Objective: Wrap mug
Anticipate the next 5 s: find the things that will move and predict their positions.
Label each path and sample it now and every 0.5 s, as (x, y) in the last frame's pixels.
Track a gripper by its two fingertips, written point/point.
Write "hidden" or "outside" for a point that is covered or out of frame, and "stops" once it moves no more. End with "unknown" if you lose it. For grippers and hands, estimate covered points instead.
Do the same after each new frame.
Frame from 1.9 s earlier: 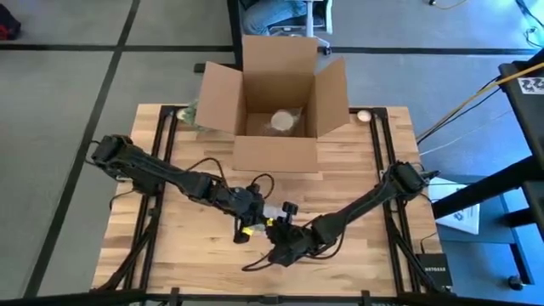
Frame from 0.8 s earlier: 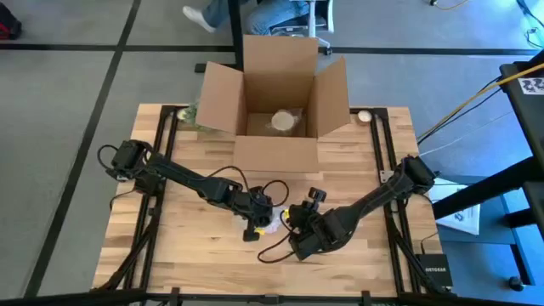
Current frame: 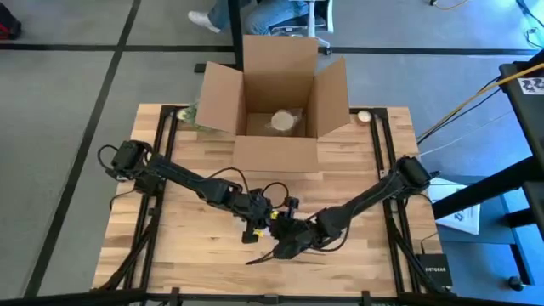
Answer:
bubble-wrapped mug: (266, 219) (264, 219) (262, 219) (261, 219) (259, 219) (255, 218) (253, 216) (255, 215) (257, 219) (261, 208) (267, 131)
left gripper: (271, 226)/(273, 220) (267, 225)/(269, 219) (265, 224)/(268, 218) (268, 224)/(270, 218) (267, 224)/(270, 217) (255, 223)/(260, 212) (241, 224)/(248, 208) (226, 228)/(235, 207) (215, 226)/(224, 205) (205, 221)/(214, 201) (200, 207)/(207, 188)
right gripper: (265, 225)/(268, 220) (262, 223)/(265, 218) (260, 222)/(262, 216) (258, 222)/(261, 216) (257, 222)/(261, 213) (257, 225)/(259, 209) (256, 227)/(257, 207) (255, 225)/(257, 207) (258, 230)/(260, 212) (262, 220)/(264, 202) (265, 143)/(270, 126)

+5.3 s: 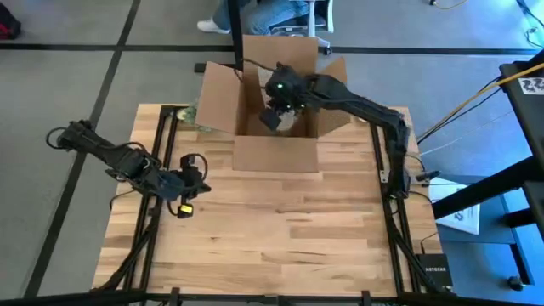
bubble-wrapped mug: (271, 84) (265, 103) (259, 121) (258, 127) stops
left gripper: (196, 199)/(202, 180) (201, 197)/(206, 184) (206, 196)/(210, 188) (208, 194)/(211, 189) (211, 192)/(213, 189) (218, 193)/(219, 191) (224, 191)/(225, 189) (222, 184)/(222, 182) (214, 183)/(214, 182) (211, 181)/(211, 179) (210, 179)/(210, 177)
right gripper: (267, 97)/(274, 80) (261, 113)/(267, 97) (255, 129)/(260, 113) (262, 126)/(268, 107) (300, 141)/(304, 125) (322, 161)/(324, 153) (334, 175)/(334, 172) stops

